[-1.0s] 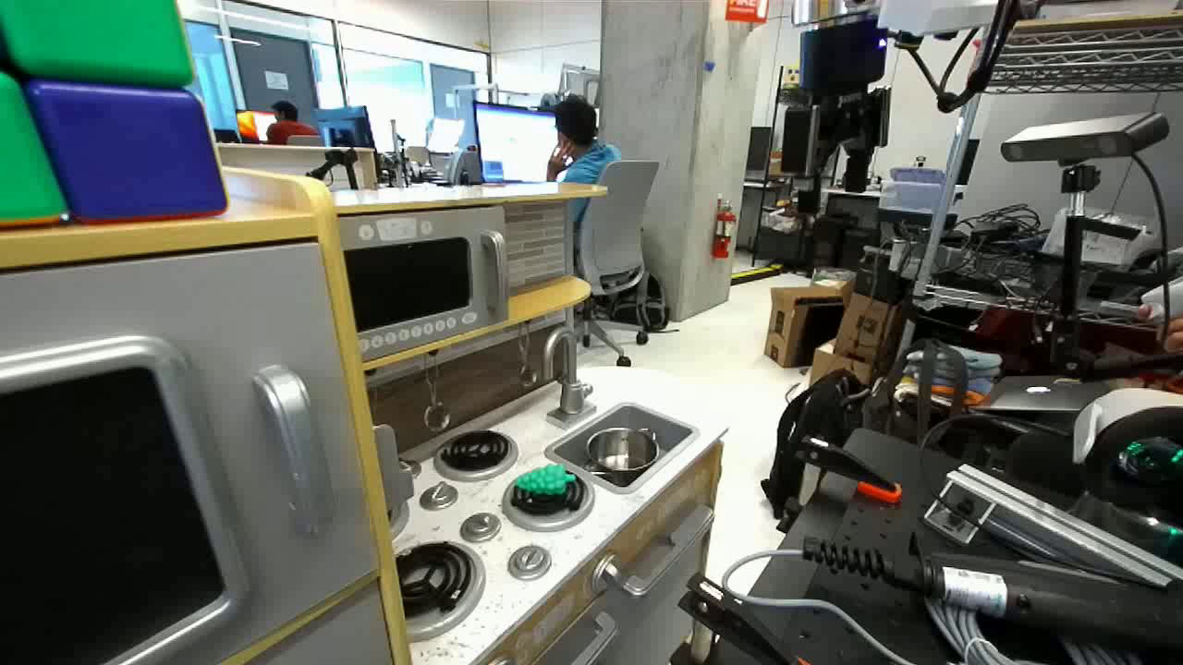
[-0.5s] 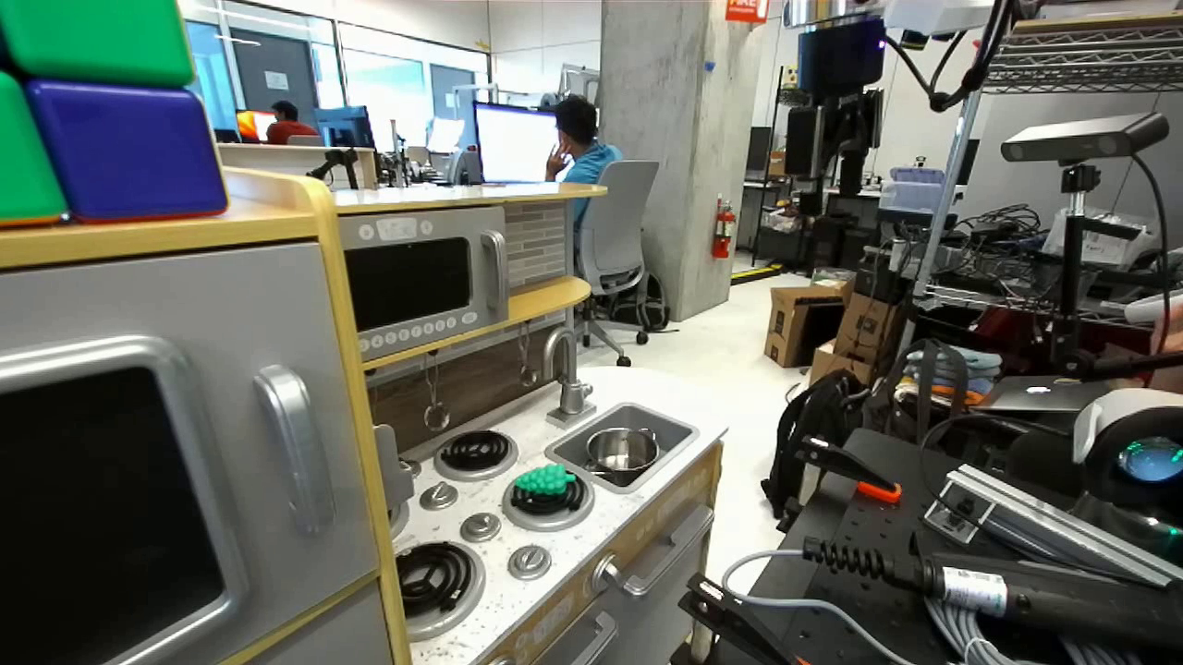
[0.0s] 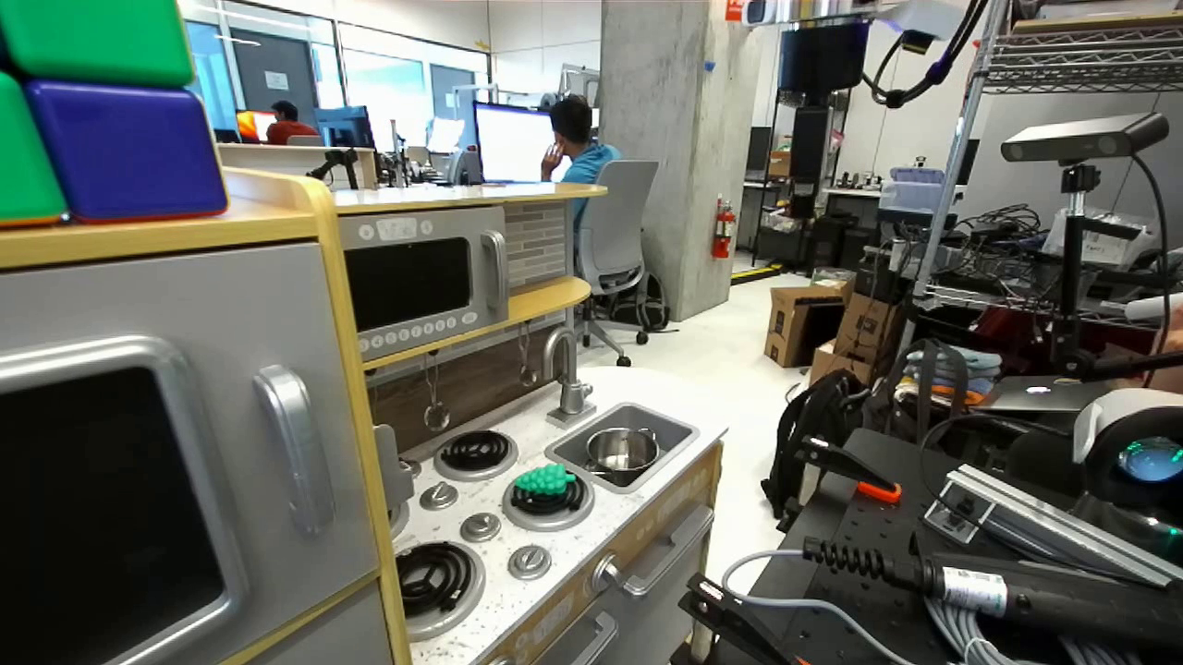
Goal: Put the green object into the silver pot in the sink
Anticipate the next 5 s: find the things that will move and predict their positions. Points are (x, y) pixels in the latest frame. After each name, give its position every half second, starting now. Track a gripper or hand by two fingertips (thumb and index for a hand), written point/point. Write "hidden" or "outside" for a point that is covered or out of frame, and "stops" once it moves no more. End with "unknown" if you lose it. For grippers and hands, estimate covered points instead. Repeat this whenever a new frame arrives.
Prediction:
human hand: (1165, 310)/(1153, 323) (1155, 293)/(1144, 304) (1137, 343)/(1125, 355) (1054, 412)/(1038, 430) (1118, 329)/(1103, 343) (1150, 309)/(1138, 322) outside (1068, 436)/(1051, 452) (1092, 384)/(1074, 395) outside outside
gripper: (808, 195)/(801, 217) (784, 200)/(793, 220) (735, 203)/(735, 224) (668, 281)/(657, 297) (638, 313)/(614, 331) (643, 315)/(624, 339) (608, 339)/(589, 367) (576, 399)/(547, 429) (577, 415)/(548, 447) (591, 422)/(578, 457) (584, 464)/(564, 499)

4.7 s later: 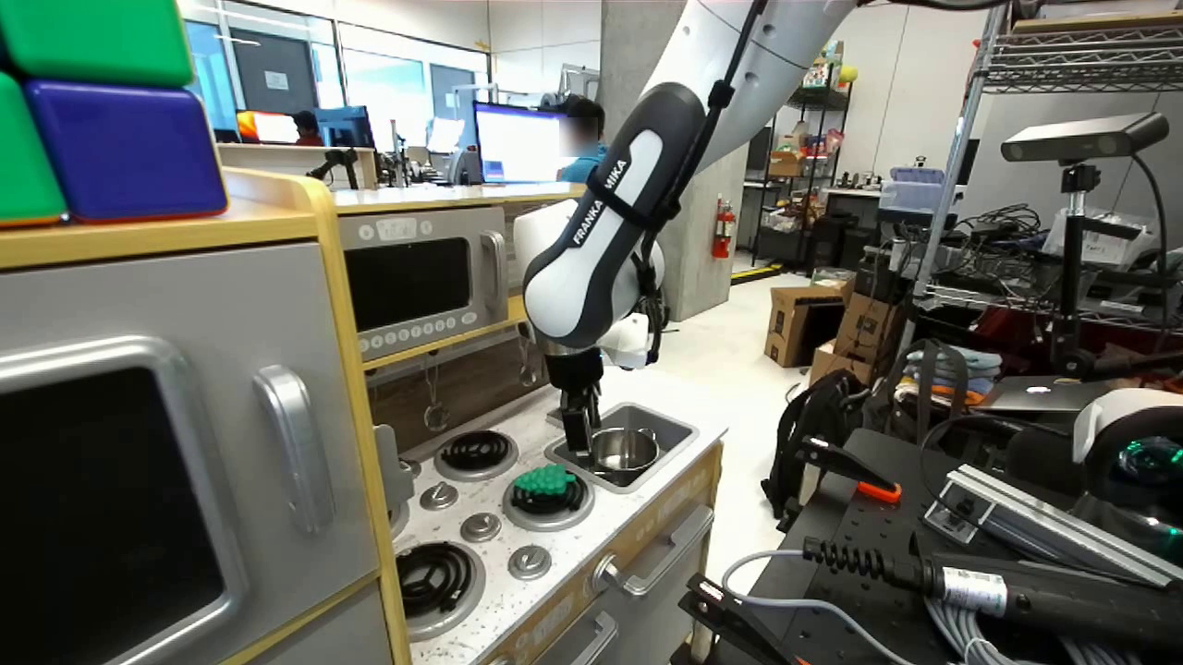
green toy grapes: (543, 480) (543, 480) (543, 480) (543, 480) (543, 480) (549, 478) (556, 476) (562, 473) (580, 454) (600, 431) (620, 408)
human hand: outside outside outside (1150, 327)/(1135, 342) (1123, 351)/(1107, 364) outside outside outside outside outside (1104, 366)/(1085, 373)
gripper: (595, 428)/(587, 464) (577, 478)/(553, 512) (576, 463)/(545, 495) (603, 440)/(573, 472) (571, 433)/(537, 463) (565, 451)/(533, 482) (556, 473)/(534, 496) (550, 483)/(538, 496) (634, 443)/(631, 445) (650, 411)/(647, 412) (617, 417)/(614, 418)

